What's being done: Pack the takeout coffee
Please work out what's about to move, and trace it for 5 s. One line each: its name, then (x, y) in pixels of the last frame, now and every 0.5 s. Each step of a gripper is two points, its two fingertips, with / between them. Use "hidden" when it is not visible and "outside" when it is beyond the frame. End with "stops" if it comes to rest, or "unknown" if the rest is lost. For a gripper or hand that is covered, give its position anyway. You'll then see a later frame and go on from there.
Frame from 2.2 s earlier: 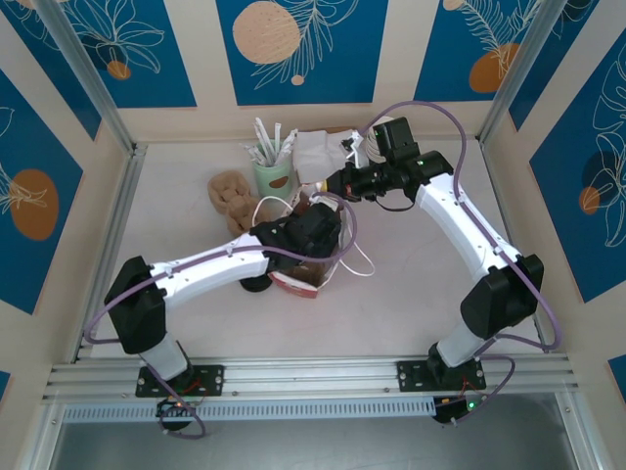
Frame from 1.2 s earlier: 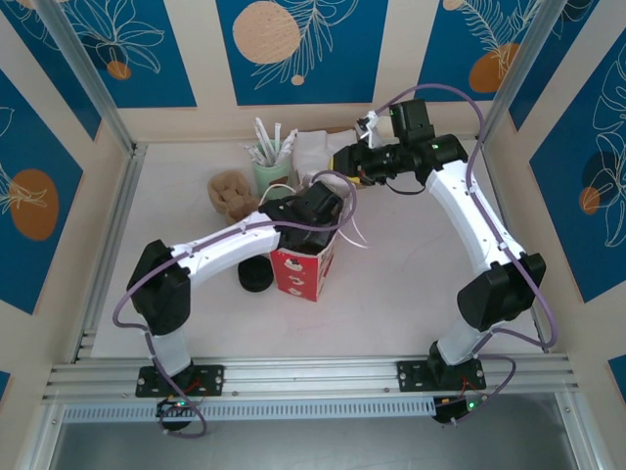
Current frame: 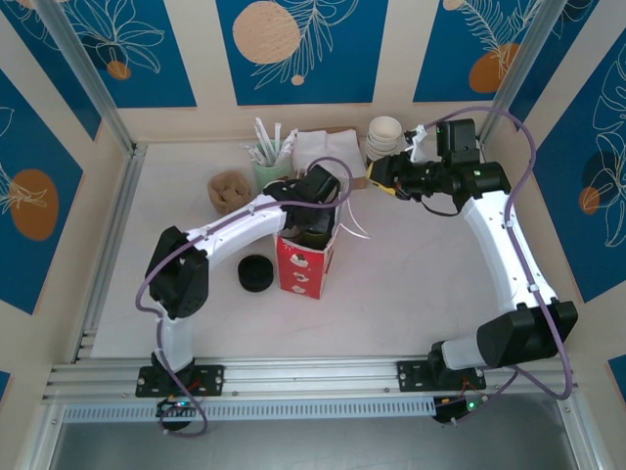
red paper bag: (310, 236) (310, 236) (312, 235) (314, 233) (319, 233) (319, 233) (320, 232) (322, 231) (324, 231) stops
coffee cup with black lid: (314, 229) (314, 229) (315, 228) (318, 226) (322, 225) (323, 225) (325, 225) (327, 224) stops
robot's left gripper: (305, 216)/(326, 221) (306, 216)/(326, 221) (308, 215)/(328, 220) (310, 214)/(330, 218) (307, 214)/(334, 219) (306, 213)/(335, 218) (304, 210)/(338, 213) (303, 208)/(337, 210) (308, 209)/(337, 210) (324, 206)/(352, 205) (293, 174)/(323, 175)
robot's right gripper: (367, 175)/(375, 181) (364, 183)/(372, 190) (345, 191)/(355, 198) (345, 198)/(351, 202) (356, 201)/(356, 201) (360, 201)/(360, 201) (362, 200)/(363, 200) (360, 198)/(361, 198) (360, 198)/(361, 198) (363, 196)/(364, 196) (357, 194)/(358, 195)

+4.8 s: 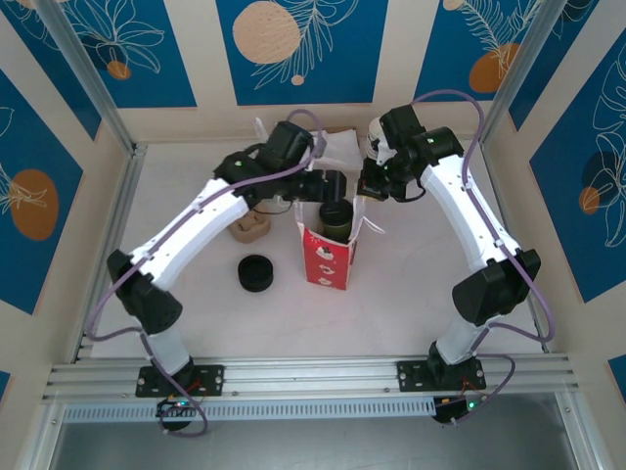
red paper bag: (330, 228) (321, 224) (317, 226) (320, 227) stops
coffee cup with black lid: (335, 221) (324, 220) stops
robot's left gripper: (312, 188)/(340, 189) (253, 158)/(285, 155) (225, 151)/(258, 144) (199, 122)/(233, 113) (205, 111)/(237, 101) (217, 109)/(247, 103) (235, 123)/(257, 119) (247, 129)/(263, 127) (253, 132)/(265, 131) (262, 134)/(271, 134) (261, 139)/(268, 139)
robot's right gripper: (362, 194)/(362, 194) (346, 194)/(347, 194) (340, 191)/(346, 194) (356, 163)/(370, 169) (368, 146)/(381, 150) (361, 175)/(372, 178) (360, 183)/(369, 186) (356, 185)/(365, 187) (356, 192)/(365, 194) (358, 199)/(367, 201) (360, 198)/(369, 200)

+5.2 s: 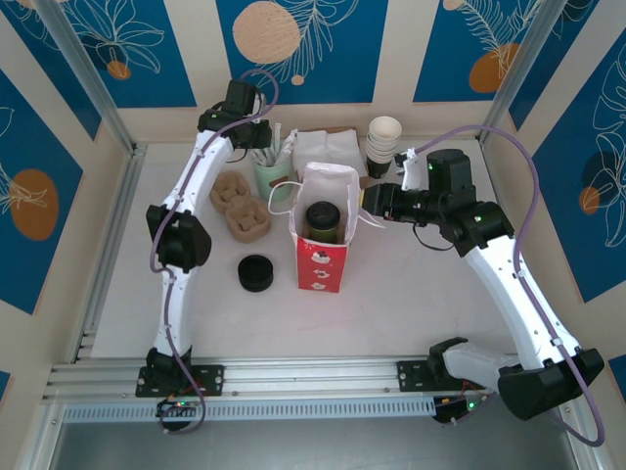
white wrapped straw: (268, 150) (267, 138) (261, 112) (271, 124) (302, 162) (314, 221) (313, 233) (310, 231) stops
robot's left gripper: (262, 139)/(267, 139) (264, 130)/(267, 130) (241, 87)/(245, 88) (240, 99)/(245, 101) (283, 138)/(287, 141) (313, 203)/(315, 206) (312, 212)/(321, 219) (296, 195)/(316, 211) (295, 192)/(315, 201) (297, 198)/(309, 203) (293, 196)/(295, 197)
robot's right gripper: (361, 198)/(369, 199) (363, 197)/(372, 198) (366, 195)/(374, 197) (373, 189)/(381, 192) (379, 188)/(387, 190) stops

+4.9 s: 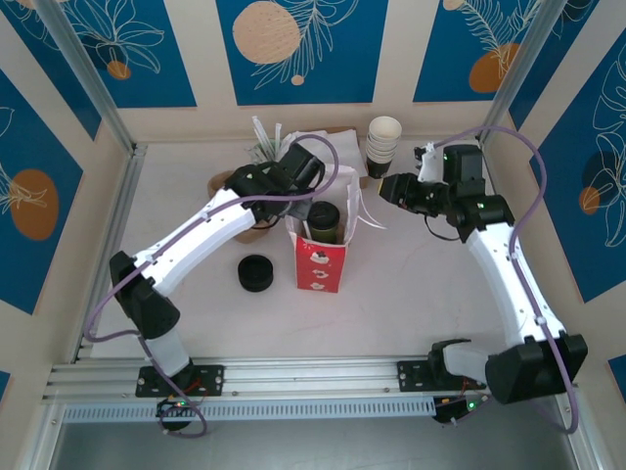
red paper bag: (322, 228) (304, 231) (292, 234) (290, 235) (290, 235) (291, 235) stops
coffee cup with black lid: (323, 222) (303, 225) (292, 229) (290, 230) (291, 230) (292, 230) (293, 230) (294, 230) stops
white wrapped straw: (306, 229) (287, 232) (276, 237) (275, 238) (276, 238) (277, 238) (278, 238) stops
white paper napkin: (329, 155) (329, 155) (329, 155) (328, 155) (327, 156) (327, 153) (329, 150) (330, 146) (320, 109) (313, 115) (308, 151)
robot's left gripper: (293, 196)/(295, 197) (274, 199)/(276, 200) (257, 208)/(258, 208) (261, 209)/(261, 209) (263, 209)/(263, 209) (263, 209)/(263, 209) (266, 208)/(266, 208) (266, 208)/(266, 208) stops
robot's right gripper: (380, 188)/(388, 191) (353, 160)/(362, 163) (332, 151)/(342, 153) (320, 154)/(333, 154) (321, 161)/(335, 160) (328, 162)/(339, 161) (333, 159)/(335, 159) (333, 145)/(334, 145) (331, 101)/(332, 101) (326, 96)/(327, 96) (325, 140)/(325, 140)

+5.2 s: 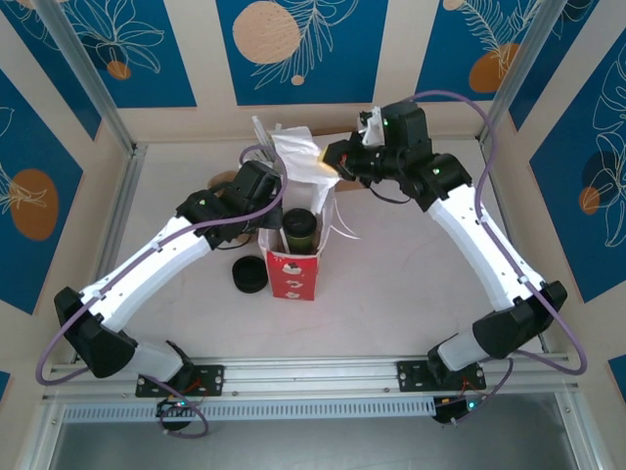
white paper napkin: (306, 164) (296, 190) (303, 208) (304, 212) (306, 216) (304, 219) stops
robot's left gripper: (269, 207)/(269, 207) (269, 207)/(270, 207) (270, 206)/(270, 206) (269, 206)/(270, 206) (269, 206)/(269, 206) (270, 206)/(270, 206) (269, 206)/(274, 207) (267, 205)/(285, 206) (259, 191)/(282, 192) (180, 175)/(223, 170) (143, 230)/(179, 216)
robot's right gripper: (321, 158)/(321, 158) (304, 191)/(304, 191) (309, 215)/(309, 215) (318, 216)/(318, 216) (320, 219)/(320, 219) (313, 218)/(324, 219) (304, 208)/(317, 209) (316, 184)/(328, 186) (347, 165)/(359, 168) (399, 180)/(424, 186) (423, 213)/(456, 227)

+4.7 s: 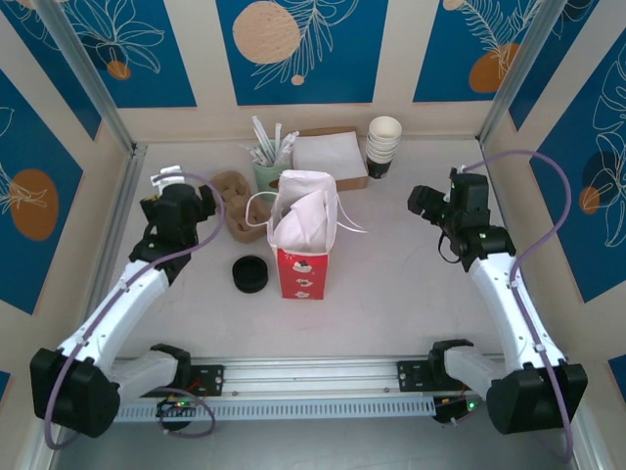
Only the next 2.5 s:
robot's left gripper: (158, 197)/(197, 187) (147, 237)/(182, 224) (154, 236)/(189, 225) (163, 228)/(198, 221) (174, 225)/(209, 222) (180, 227)/(214, 226)
robot's right gripper: (418, 194)/(448, 205) (422, 217)/(455, 229) (418, 217)/(451, 226) (401, 215)/(433, 218) stops

